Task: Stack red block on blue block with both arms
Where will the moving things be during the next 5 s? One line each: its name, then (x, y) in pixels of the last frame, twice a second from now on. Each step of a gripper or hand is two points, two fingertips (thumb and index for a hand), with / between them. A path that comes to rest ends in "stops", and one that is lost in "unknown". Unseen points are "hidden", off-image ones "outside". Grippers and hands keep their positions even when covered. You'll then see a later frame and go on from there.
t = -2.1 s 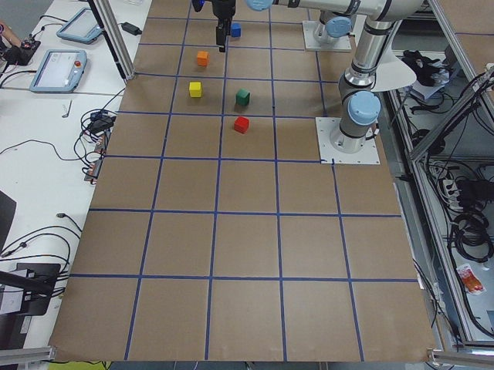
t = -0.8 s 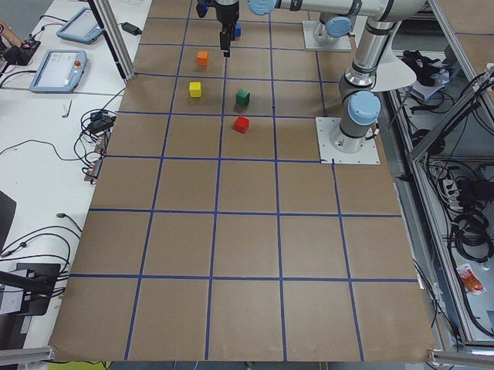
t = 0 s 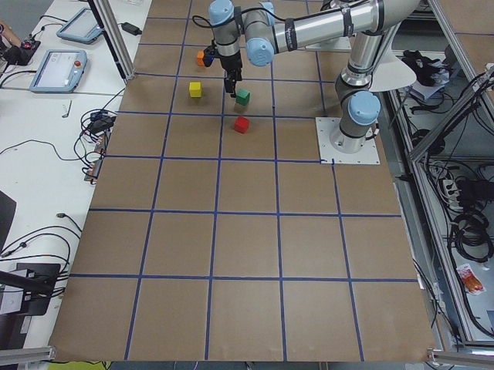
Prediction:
red block: (242, 124) (242, 124) (242, 124) (236, 118) (226, 107) (225, 91) (225, 76) (225, 71) (226, 73) stops
operator's hand: (17, 44)/(21, 47) (17, 44)/(21, 47) (17, 44)/(21, 47) (17, 44)/(21, 47) (17, 44)/(21, 47) (17, 44)/(21, 47) (17, 44)/(21, 47) (15, 44)/(19, 46) (12, 44)/(16, 45) (9, 44)/(13, 44) (8, 44)/(12, 43)
robot's left gripper: (234, 97)/(240, 82) (237, 122)/(245, 108) (243, 130)/(250, 117) (237, 128)/(242, 121) (227, 112)/(231, 103) (223, 85)/(225, 77) (227, 72)/(228, 64) (229, 76)/(230, 69) (230, 78)/(230, 71) (222, 77)/(223, 64) (217, 77)/(220, 61)

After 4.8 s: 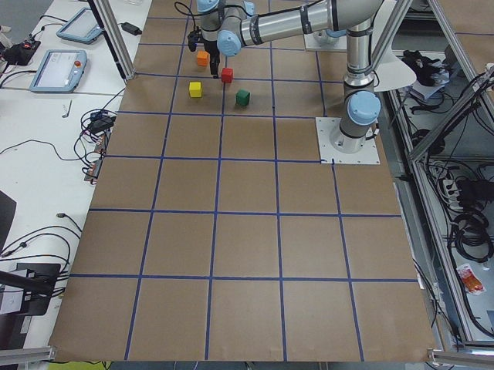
red block: (227, 76) (227, 76) (227, 76) (227, 76) (227, 76) (227, 76) (227, 76) (227, 76) (227, 76) (227, 76) (224, 60)
robot's left gripper: (217, 78)/(219, 63) (224, 67)/(227, 50) (230, 51)/(233, 35) (232, 56)/(235, 41) (237, 57)/(239, 42) (238, 58)/(240, 43) stops
robot's right gripper: outside outside (226, 4)/outside (221, 25)/(221, 14) (218, 43)/(221, 32) (221, 61)/(224, 50) (224, 69)/(226, 59) (226, 75)/(228, 65) (227, 79)/(230, 69) (228, 80)/(230, 73) (225, 76)/(227, 70)

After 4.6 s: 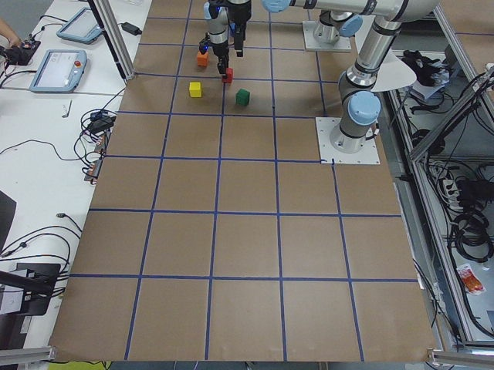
red block: (227, 76) (223, 56) (220, 36) (217, 21) hidden hidden hidden hidden hidden hidden hidden
robot's right gripper: (228, 80)/(230, 74) (223, 73)/(225, 67) (217, 50)/(219, 44) (219, 21)/(222, 16) (231, 11)/(232, 6) (235, 9)/(235, 4) (236, 18)/(235, 12) (237, 21)/(236, 16) stops

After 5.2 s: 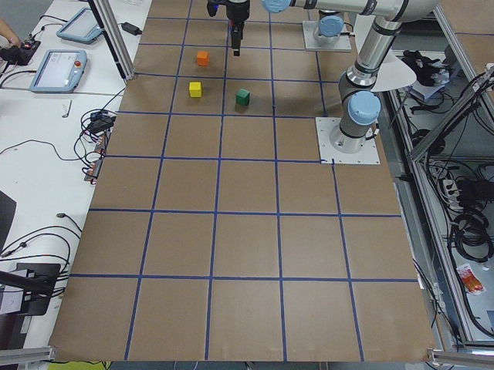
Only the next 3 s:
robot's right gripper: (239, 25)/(237, 19) (239, 26)/(238, 20) (239, 26)/(238, 17) (235, 16)/(233, 6) outside stops

